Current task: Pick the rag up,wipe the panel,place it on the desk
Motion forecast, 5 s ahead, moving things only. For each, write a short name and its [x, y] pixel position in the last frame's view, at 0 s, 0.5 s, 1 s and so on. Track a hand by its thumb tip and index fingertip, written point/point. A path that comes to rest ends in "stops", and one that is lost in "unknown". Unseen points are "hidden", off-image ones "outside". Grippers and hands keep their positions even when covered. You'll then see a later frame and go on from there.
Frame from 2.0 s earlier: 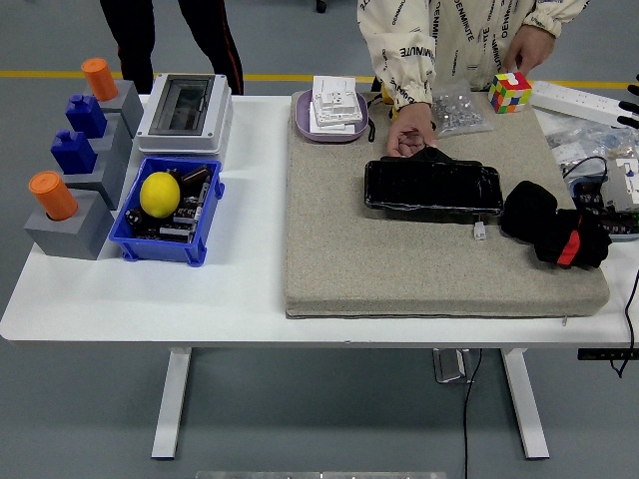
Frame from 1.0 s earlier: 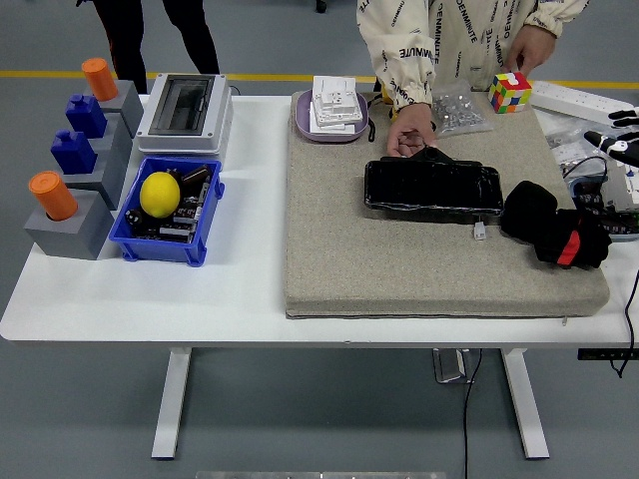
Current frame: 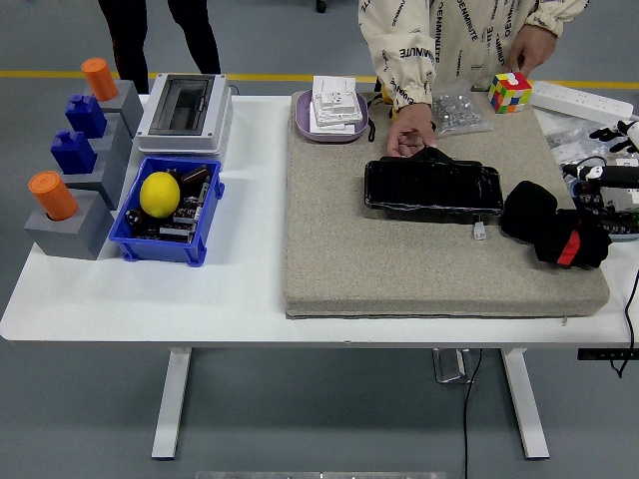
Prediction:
right robot hand: [564, 169]/[598, 138] [558, 184]/[591, 151] [547, 204]/[564, 167] [533, 209]/[551, 170] [528, 214]/[546, 177] [526, 219]/[544, 184] [523, 223]/[543, 188] [521, 224]/[542, 190] [519, 229]/[543, 195] [519, 219]/[542, 184] [518, 221]/[541, 188]

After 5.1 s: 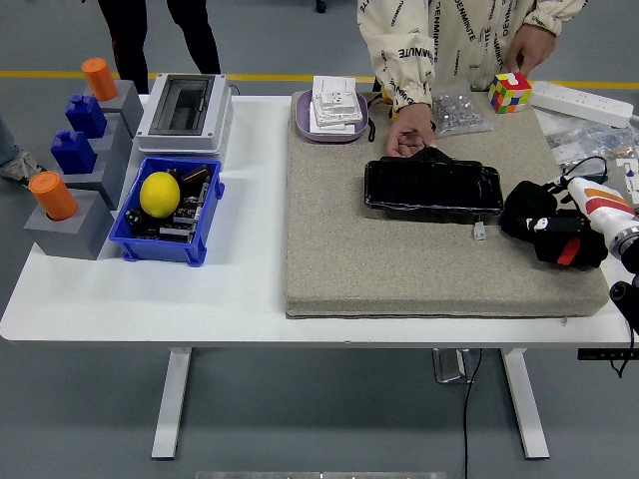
black rag with red stripe: [554, 228] [554, 228] [554, 228] [554, 228] [553, 228] [552, 228] [553, 228] [555, 228] [558, 227] [560, 224] [563, 215]
right robot hand: [517, 223]/[540, 190] [520, 226]/[543, 193] [519, 229]/[544, 198] [519, 231]/[546, 202] [519, 231]/[547, 203] [521, 229]/[549, 204] [524, 229]/[552, 204] [526, 228]/[554, 203] [529, 228]/[556, 202] [532, 227]/[559, 200] [536, 219]/[562, 192]

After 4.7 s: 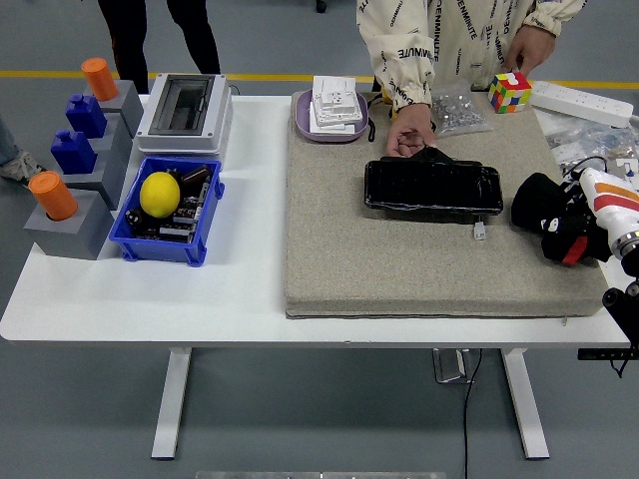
black rag with red stripe: [560, 222] [564, 211] [568, 204] [567, 202] [555, 198] [540, 196] [525, 195] [510, 190] [491, 192] [475, 192] [454, 190]
right robot hand: [533, 225]/[559, 198] [538, 215]/[563, 188] [542, 210]/[567, 181] [540, 207]/[565, 179] [528, 204]/[551, 175] [515, 202]/[534, 173] [499, 201]/[516, 171] [484, 196]/[500, 166] [464, 198]/[480, 168] [448, 198]/[463, 169] [428, 195]/[440, 166]

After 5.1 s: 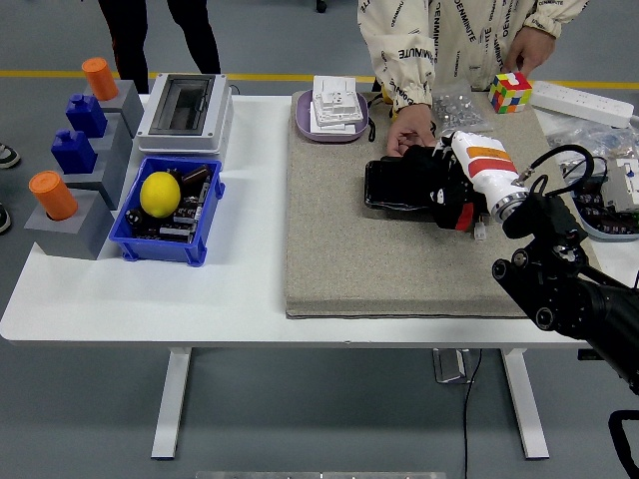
black rag with red stripe: [449, 190] [421, 190] [411, 191] [433, 192] [457, 194] [480, 195] [503, 198] [525, 200] [535, 202] [539, 199] [540, 198]
black glossy panel: [433, 187] [433, 187] [433, 187] [433, 187] [433, 187] [434, 187] [436, 187] [436, 186] [437, 187] [445, 193] [445, 195]
right robot hand: [423, 195]/[435, 166] [395, 197]/[404, 168] [386, 198]/[394, 169] [408, 198]/[418, 170] [432, 199]/[443, 171] [455, 203]/[469, 174] [478, 206]/[494, 177] [500, 208]/[518, 179] [510, 210]/[528, 181] [513, 207]/[531, 178] [514, 206]/[532, 177]
human hand (bare arm with watch) on the right: outside outside outside outside [285, 121]/[316, 124] [324, 175]/[368, 187] [340, 182]/[390, 184] [371, 174]/[368, 199] [389, 168]/[369, 192] [381, 161]/[367, 186] [315, 107]/[317, 131]
human hand (bare arm) on the left: outside outside outside outside [70, 0]/[88, 5] [52, 18]/[70, 32] [50, 31]/[67, 47] [48, 45]/[63, 60] [55, 58]/[69, 73] [55, 63]/[69, 76] [26, 55]/[42, 70]

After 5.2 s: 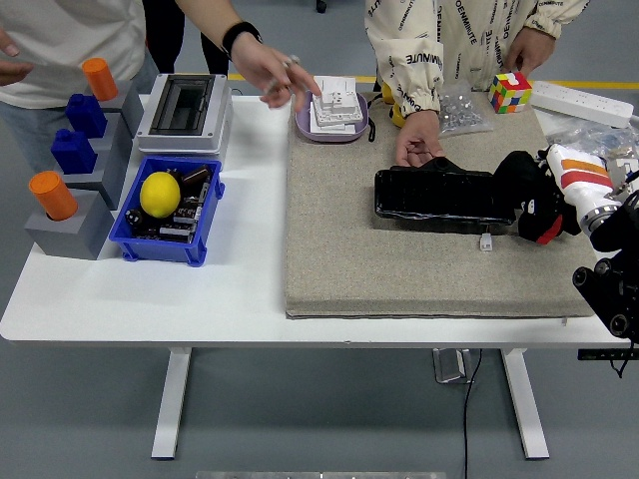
black rag with red stripe: [540, 198] [535, 198] [516, 194] [494, 194] [469, 196] [443, 197] [425, 198] [424, 200] [423, 201] [416, 199] [405, 199]
right robot hand: [514, 206]/[532, 177] [508, 205]/[526, 176] [489, 201]/[505, 171] [467, 201]/[481, 172] [442, 205]/[455, 176] [416, 207]/[426, 177] [399, 207]/[408, 178] [398, 209]/[406, 180] [396, 210]/[404, 181] [390, 209]/[396, 179] [380, 208]/[384, 177]
human hand (bare arm with watch) on the right: [289, 85]/[298, 109] [103, 50]/[98, 56] [66, 52]/[65, 67] outside outside outside outside outside outside outside outside

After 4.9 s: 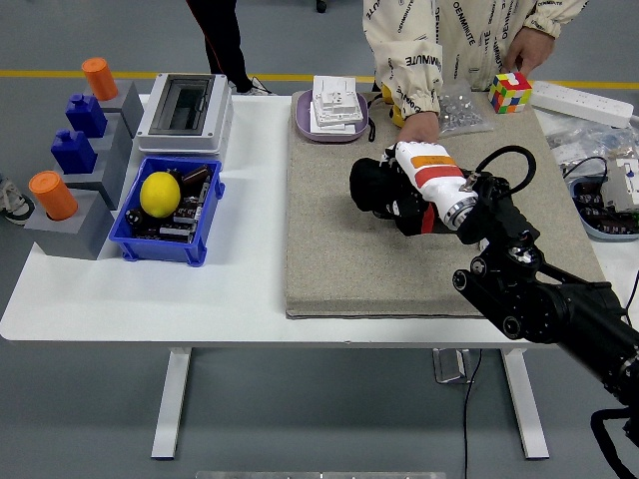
black rag with red stripe: [403, 198] [409, 205] [413, 204] [426, 201] [459, 198] [500, 198] [533, 200] [546, 199] [544, 197] [527, 195] [515, 194]
right robot hand: [378, 207]/[382, 176] [384, 215]/[389, 185] [388, 214]/[394, 184] [401, 211]/[407, 182] [432, 208]/[440, 179] [473, 208]/[485, 179] [506, 210]/[521, 181] [518, 209]/[534, 179] [515, 208]/[531, 178] [499, 206]/[511, 176] [486, 205]/[498, 175]

